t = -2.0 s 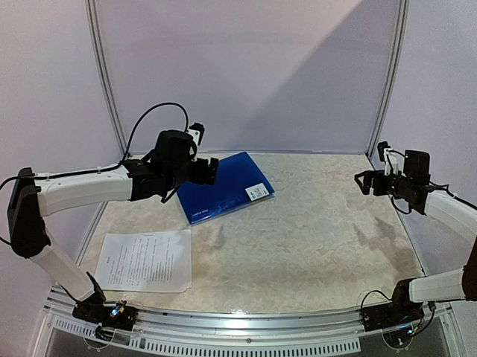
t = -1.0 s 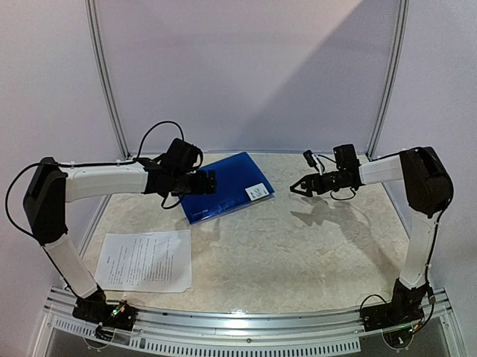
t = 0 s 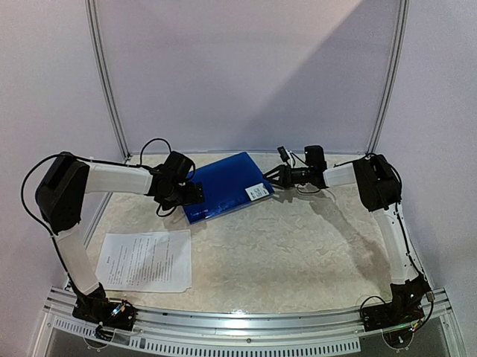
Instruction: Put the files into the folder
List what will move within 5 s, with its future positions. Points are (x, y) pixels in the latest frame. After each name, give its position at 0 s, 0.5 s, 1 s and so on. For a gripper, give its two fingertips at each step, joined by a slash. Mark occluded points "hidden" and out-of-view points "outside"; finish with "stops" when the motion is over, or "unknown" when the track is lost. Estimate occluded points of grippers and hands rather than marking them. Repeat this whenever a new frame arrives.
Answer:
blue folder: (224, 188) (226, 189) (230, 191) (259, 203) (279, 181) (284, 189) (294, 200) (299, 204) (289, 214) (286, 226) (274, 234)
robot's left gripper: (175, 202)/(201, 197) (177, 208)/(203, 204) (185, 202)/(210, 200) (214, 188)/(239, 188) (225, 158)/(252, 151) (236, 165)/(259, 145) (253, 179)/(269, 160) (258, 188)/(258, 188) (246, 199)/(246, 199) (232, 210)/(232, 210) (207, 225)/(207, 225)
robot's right gripper: (264, 177)/(268, 180) (264, 189)/(266, 190) (272, 195)/(272, 195) (303, 231)/(303, 231) (321, 215)/(321, 215) (324, 217)/(324, 217) (322, 225)/(322, 225) (321, 236)/(322, 232) (304, 257)/(307, 229) (311, 227)/(315, 211) (308, 238)/(312, 227)

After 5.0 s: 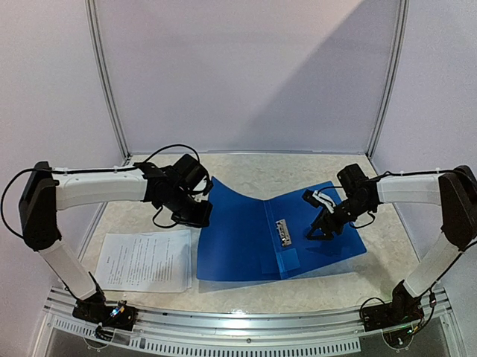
robot's left gripper: (207, 224)/(207, 224) (193, 206)/(209, 209) (224, 147)/(243, 149) (265, 194)/(275, 195) (283, 207)/(291, 208) (286, 214)/(293, 214) stops
robot's right gripper: (308, 237)/(313, 227) (308, 244)/(313, 234) (307, 244)/(312, 234) (308, 245)/(312, 234) (310, 248)/(311, 237) (299, 240)/(297, 228) (296, 245)/(293, 235) (291, 246)/(288, 237) (289, 242)/(287, 238) (288, 243)/(287, 240) (288, 242)/(287, 242)

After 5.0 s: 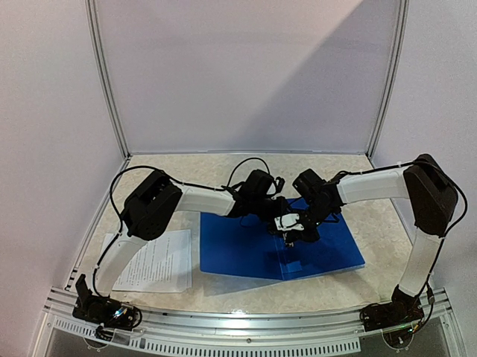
robot's left gripper: (289, 214)/(293, 213) (288, 214)/(293, 213) (289, 214)/(293, 213) (290, 215)/(293, 214) (287, 214)/(290, 214) (287, 213)/(289, 213) (279, 207)/(289, 206) (285, 193)/(298, 198) (282, 214)/(295, 224) (276, 216)/(288, 226) (262, 189)/(275, 195)
robot's right gripper: (287, 242)/(287, 242) (287, 243)/(287, 243) (289, 245)/(289, 245) (289, 244)/(289, 244) (290, 232)/(290, 232) (287, 217)/(286, 211) (294, 205)/(294, 191) (332, 225)/(337, 215) (329, 233)/(334, 224) (325, 235)/(329, 227) (324, 235)/(327, 227)

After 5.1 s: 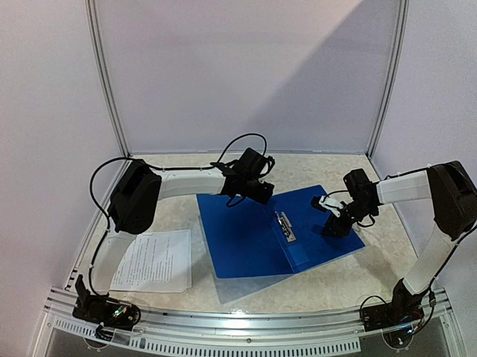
blue folder: (275, 234) (275, 234) (275, 235) (275, 236) (275, 234) (275, 235) (275, 235) (277, 231) (287, 219) (292, 213) (289, 214)
robot's left gripper: (259, 188)/(272, 195) (246, 176)/(267, 181) (202, 229)/(223, 228) (205, 233)/(224, 230) (203, 233)/(220, 229) (202, 235)/(219, 231) (196, 243)/(211, 239) (220, 238)/(230, 234) (239, 215)/(239, 215) (220, 205)/(237, 202) (157, 229)/(176, 223)
robot's right gripper: (324, 235)/(327, 227) (323, 236)/(327, 229) (323, 238)/(327, 230) (323, 238)/(327, 230) (323, 238)/(327, 230) (323, 238)/(327, 230) (323, 238)/(327, 230) (323, 238)/(327, 230) (326, 239)/(329, 231) (323, 222)/(327, 214) (267, 220)/(268, 206)

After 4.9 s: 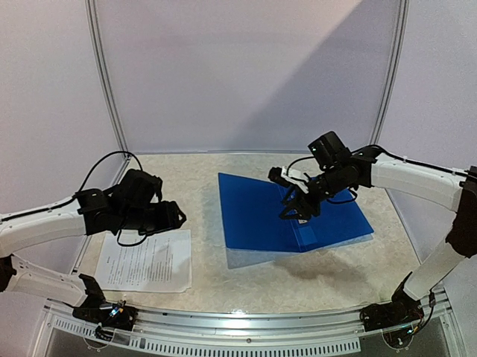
robot's left gripper: (167, 223)/(185, 218) (142, 238)/(163, 230) (137, 235)/(155, 226) (143, 230)/(160, 221) (143, 226)/(160, 216) (143, 226)/(160, 216) (142, 224)/(158, 215) (133, 213)/(146, 200) (124, 226)/(139, 213) (123, 228)/(138, 214) (123, 230)/(138, 217)
robot's right gripper: (280, 217)/(282, 204) (217, 261)/(219, 247) (212, 313)/(206, 301) (198, 299)/(192, 287) (184, 294)/(179, 283) (185, 290)/(182, 283) (183, 286)/(183, 285) (172, 259)/(172, 258) (187, 281)/(181, 269) (189, 290)/(184, 279) (184, 285)/(180, 278)

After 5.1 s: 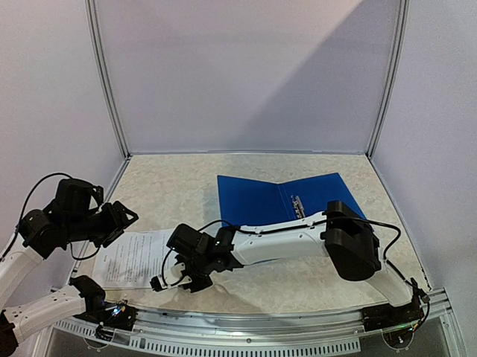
white sheet with dense text: (142, 258) (139, 256) (139, 252) (140, 249) (139, 248) (140, 246) (141, 243) (140, 244) (139, 221) (156, 175) (189, 141)
robot's left gripper: (123, 230)/(138, 217) (123, 231)/(137, 219) (125, 236)/(137, 222) (138, 252)/(142, 232) (150, 256)/(152, 233) (151, 259)/(150, 236) (151, 253)/(150, 234) (147, 250)/(147, 238) (138, 221)/(138, 221) (134, 163)/(134, 163) (222, 140)/(222, 140)
robot's right gripper: (182, 285)/(179, 277) (177, 280)/(177, 279) (170, 254)/(169, 254) (170, 238)/(170, 238) (171, 237)/(171, 237) (172, 239)/(172, 238) (173, 245)/(173, 245) (165, 261)/(165, 260) (171, 281)/(168, 263) (210, 188)/(214, 170) (302, 168)/(307, 167)

